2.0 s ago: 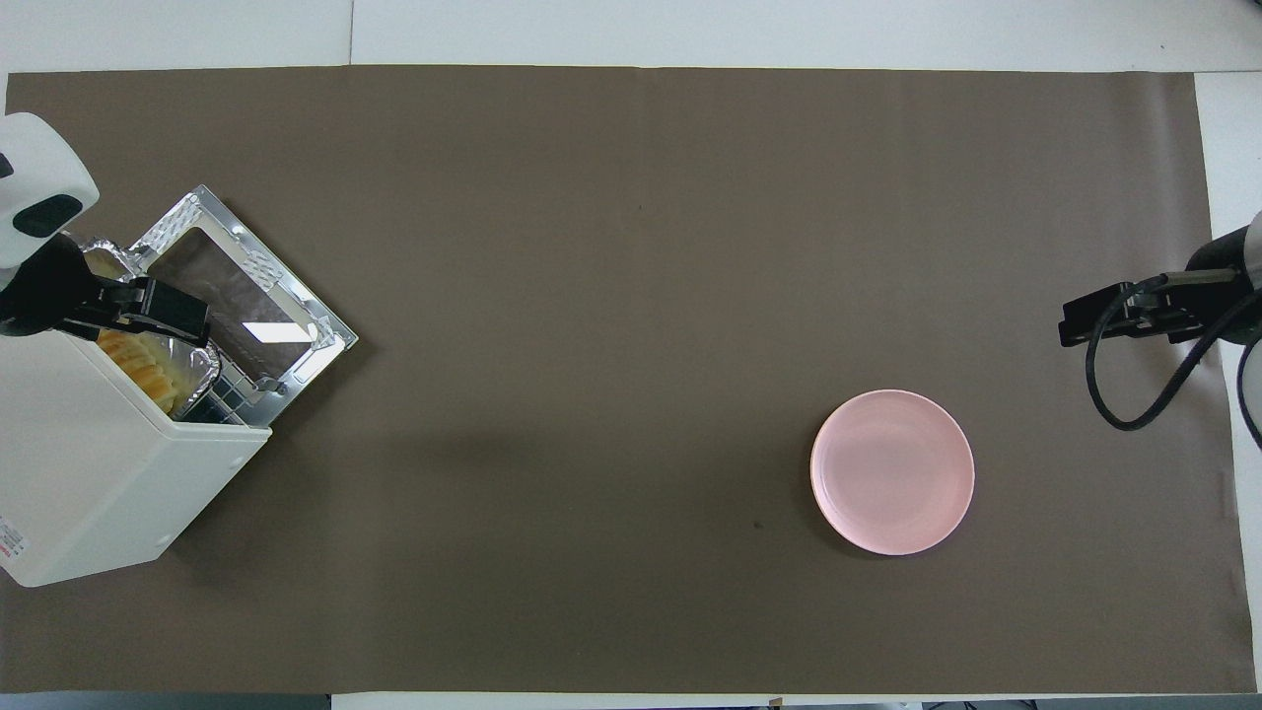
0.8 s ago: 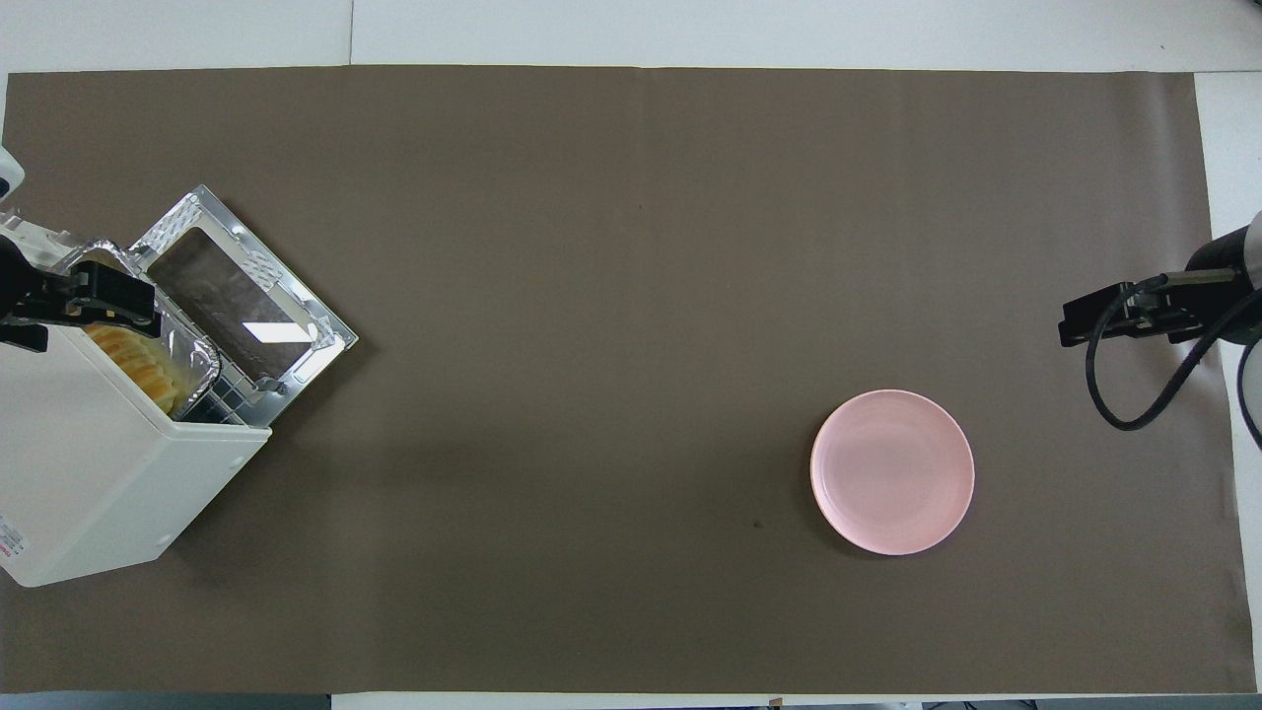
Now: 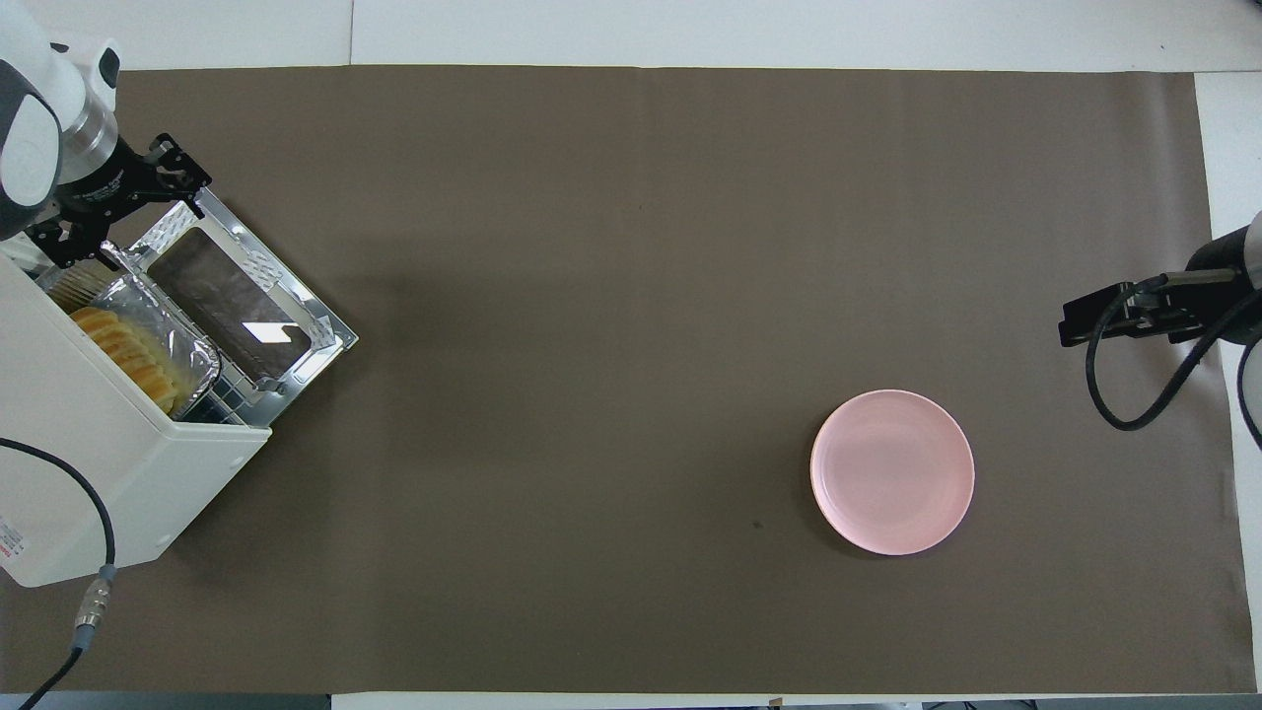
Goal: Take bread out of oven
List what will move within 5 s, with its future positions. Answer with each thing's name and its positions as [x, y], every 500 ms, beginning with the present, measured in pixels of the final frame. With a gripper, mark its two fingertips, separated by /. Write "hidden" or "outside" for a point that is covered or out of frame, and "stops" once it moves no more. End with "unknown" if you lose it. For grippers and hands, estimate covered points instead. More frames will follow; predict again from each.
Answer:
aluminium foil tray: [122, 349] [122, 349] [122, 349] [122, 349] [134, 333] [270, 319] [419, 332] [493, 349] [546, 329] [596, 359] [613, 381]
ridged golden bread loaf: [124, 359] [124, 359] [124, 359] [124, 359] [137, 349] [277, 335] [422, 353] hidden [538, 337] [581, 365] [597, 383]
robot's left gripper: [188, 211]/[107, 259] [205, 251]/[138, 302] [225, 279]/[161, 329] [221, 301]/[176, 335] [199, 318]/[198, 319] [330, 289]/[329, 289] [497, 324]/[496, 325] [561, 334]/[560, 334] [602, 351]/[601, 351] [644, 390]/[643, 390] [661, 402]/[660, 402]

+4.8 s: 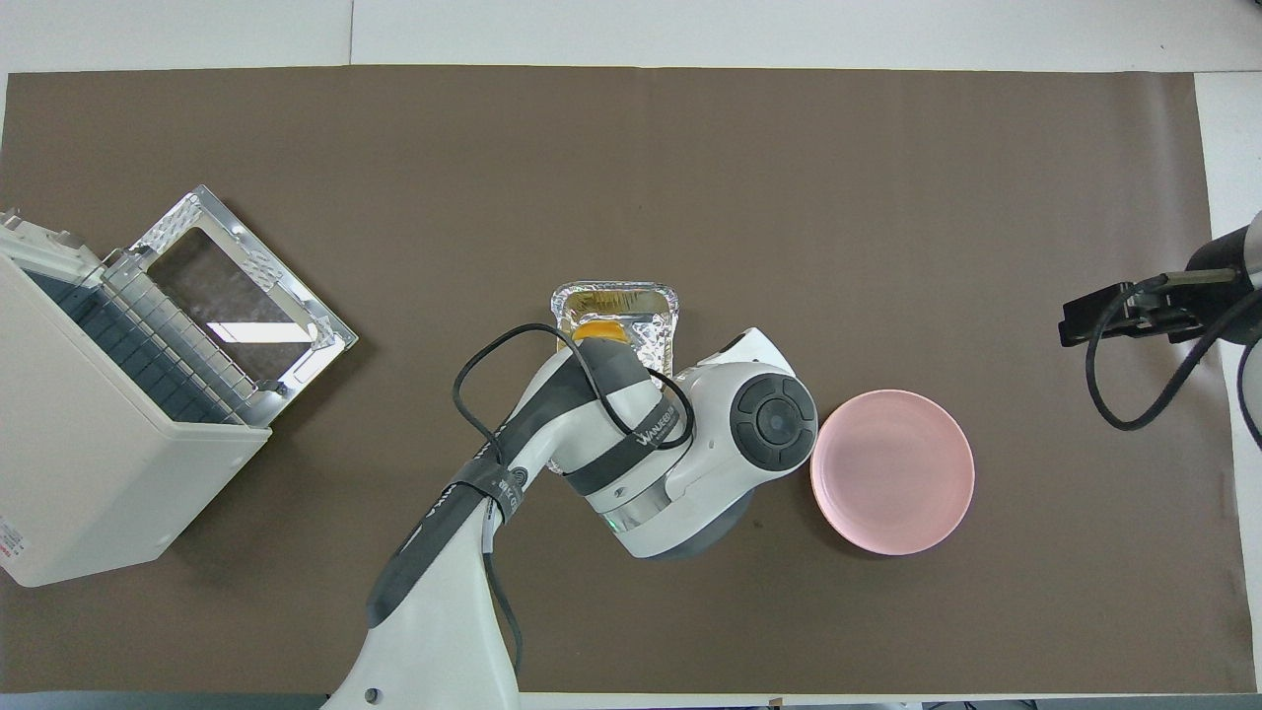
robot's left gripper: [662, 402]/[661, 402] [680, 392]/[645, 392] [620, 264]/[536, 277] [309, 219]/[206, 219] [173, 302]/[64, 300] [159, 332]/[50, 333] [175, 344]/[68, 343] [180, 345]/[75, 344] [181, 334]/[76, 334] stops
robot's right gripper: [1172, 329]/[1070, 333] [1172, 329]/[1070, 333] [1172, 329]/[1070, 332] [1172, 329]/[1070, 333] [1172, 329]/[1070, 333] [1147, 324]/[1048, 333] [907, 338]/[822, 346] [759, 358]/[686, 356] [711, 373]/[646, 370] [687, 379]/[663, 377] [687, 361]/[686, 361]

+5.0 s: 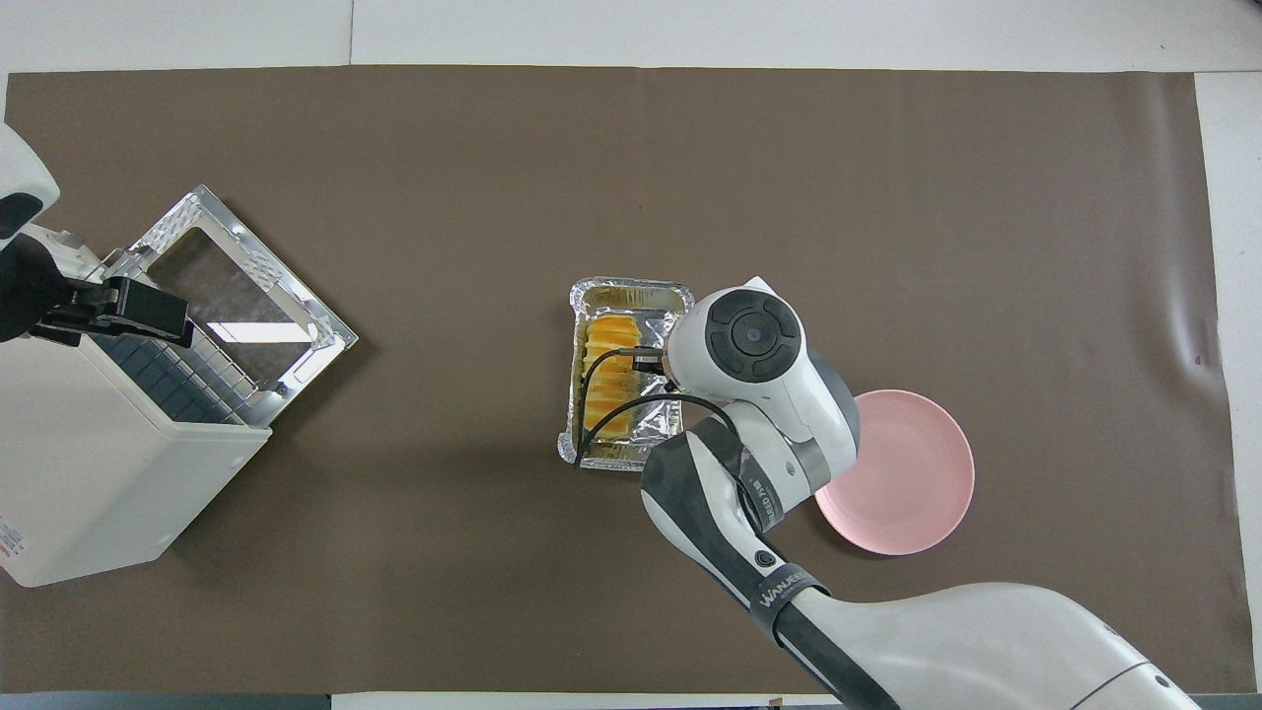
aluminium foil tray: [627, 375] [767, 298] [905, 286] [897, 303] stops
ridged golden bread loaf: [609, 377] [743, 306] [875, 296] [870, 311] [870, 312] [870, 312] [870, 312] [870, 312] [871, 313] [898, 320] [931, 365]
robot's right gripper: [683, 366]/[681, 366] [813, 296]/[812, 296] [954, 282]/[953, 282] [945, 298]/[943, 298] [1004, 262]/[958, 262] [965, 264]/[893, 267] [942, 298]/[874, 299] [914, 312]/[855, 313] [894, 321]/[867, 321] [886, 323]/[880, 323] [957, 364]/[950, 363]

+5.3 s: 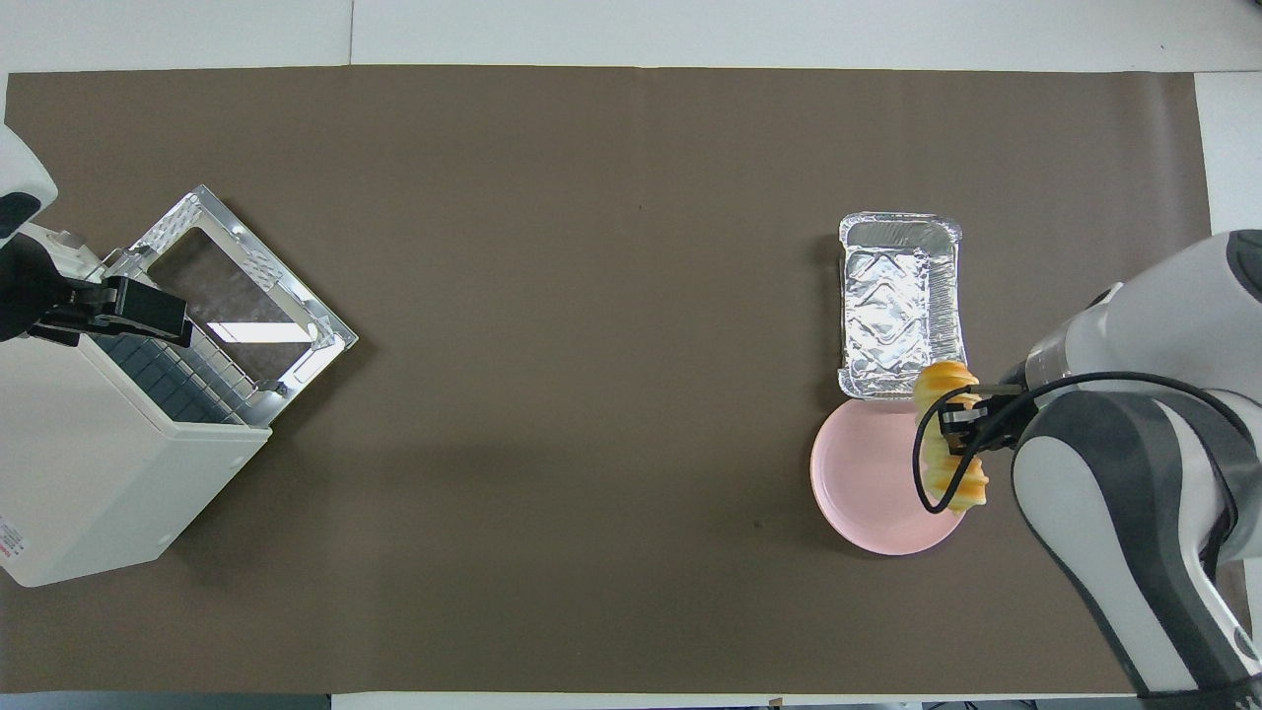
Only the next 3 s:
ridged golden bread loaf: [950, 436] [930, 510] [894, 494] [884, 482] stops
robot's right gripper: [963, 445]/[957, 445] [946, 523]/[940, 522] [899, 502]/[894, 502] [896, 493]/[874, 493] [1000, 431]/[920, 428] [1200, 371]/[1091, 371] [1253, 332]/[1138, 332]

